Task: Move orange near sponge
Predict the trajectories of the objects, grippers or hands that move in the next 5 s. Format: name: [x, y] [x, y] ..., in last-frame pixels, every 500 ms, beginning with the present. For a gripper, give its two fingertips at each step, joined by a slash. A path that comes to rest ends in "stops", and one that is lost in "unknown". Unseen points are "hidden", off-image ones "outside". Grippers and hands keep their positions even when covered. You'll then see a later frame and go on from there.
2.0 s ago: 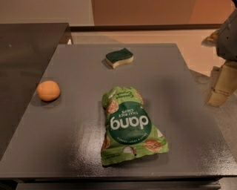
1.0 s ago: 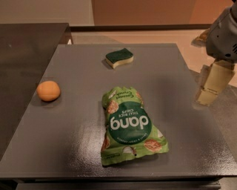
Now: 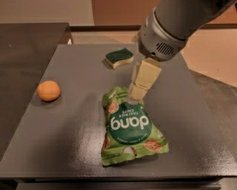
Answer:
robot gripper: [133, 102]/[133, 40] [108, 101]/[113, 40] [87, 102]/[95, 43] [72, 109]/[80, 51] [61, 112]/[70, 56] [53, 111]/[62, 58] [45, 111]/[55, 60] [49, 108]/[59, 63] [51, 111]/[60, 67] [53, 111]/[59, 74] [54, 106]/[57, 86]

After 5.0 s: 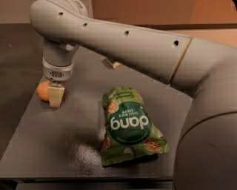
orange: [48, 91] [47, 89] [51, 80] [57, 67] [63, 54] [77, 51] [90, 48] [95, 49] [94, 52] [93, 55] [94, 56]
robot gripper: [54, 106]/[57, 86] [54, 101]/[57, 85] [58, 91]/[61, 77] [64, 79]/[66, 66] [70, 67]/[72, 54] [82, 63]/[84, 50] [95, 58]/[96, 47] [99, 59]/[100, 48] [98, 62]/[99, 51] [97, 65]/[98, 54] [97, 67]/[98, 55]

